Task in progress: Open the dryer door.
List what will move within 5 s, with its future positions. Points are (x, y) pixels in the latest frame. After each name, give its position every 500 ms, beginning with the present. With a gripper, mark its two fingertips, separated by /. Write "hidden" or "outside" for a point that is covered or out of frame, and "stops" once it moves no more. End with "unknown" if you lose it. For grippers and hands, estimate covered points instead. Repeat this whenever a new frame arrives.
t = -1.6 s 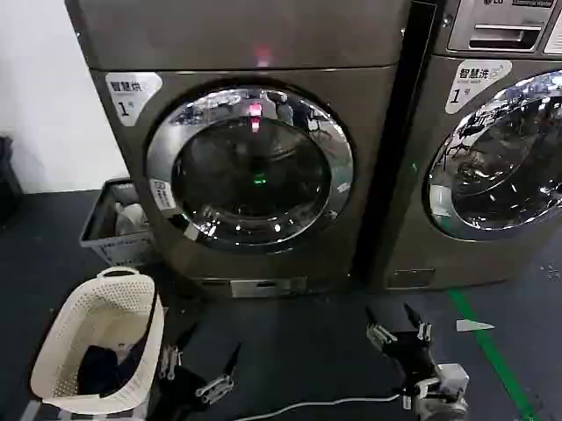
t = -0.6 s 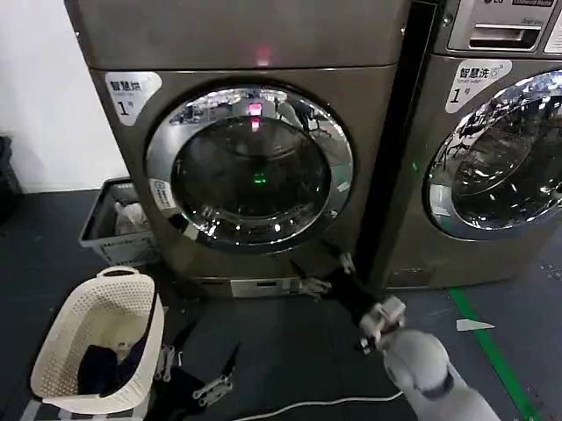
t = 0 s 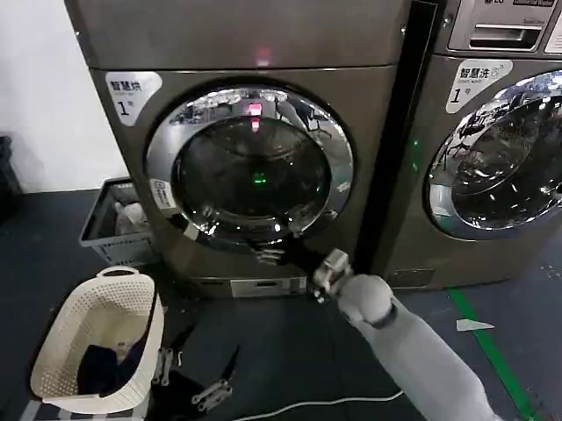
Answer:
round glass dryer door with chrome rim: (250, 169) (250, 169) (250, 169) (250, 169) (250, 169) (247, 171) (242, 180) (239, 192) (248, 210) (263, 229) (281, 239)
left gripper: (195, 324)/(240, 345) (194, 324)/(238, 345) (193, 324)/(237, 345) (193, 324)/(237, 346) (192, 326)/(236, 347) (191, 326)/(236, 349) (142, 310)/(191, 330) (56, 293)/(109, 308) (49, 280)/(102, 296) (82, 265)/(129, 286) (138, 260)/(178, 286)
right gripper: (246, 241)/(274, 216) (219, 232)/(248, 205) (192, 222)/(221, 195) (174, 218)/(202, 189) (161, 217)/(188, 186) (147, 225)/(172, 190) (140, 245)/(167, 201) (160, 283)/(171, 229) (199, 310)/(201, 253) (252, 332)/(245, 275) outside

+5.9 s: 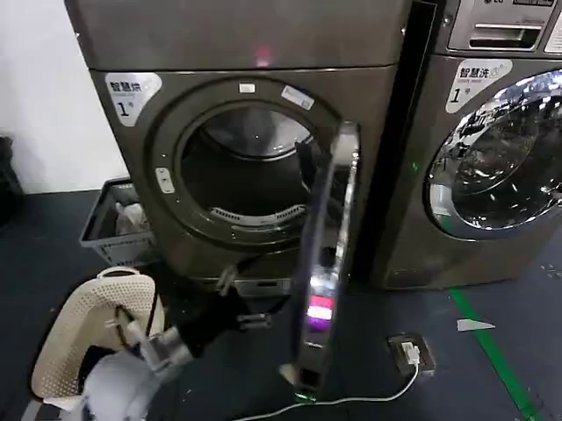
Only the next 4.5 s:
round glass dryer door with chrome rim: (326, 259) (381, 265) (443, 251) (458, 225) (455, 216) stops
left gripper: (263, 255)/(291, 296) (323, 255)/(349, 295) (379, 243)/(400, 291) (413, 231)/(432, 272) (394, 246)/(413, 287) (309, 304)/(308, 350) (212, 350)/(190, 381) (130, 345)/(107, 357) (109, 351)/(87, 366) (107, 352)/(87, 369)

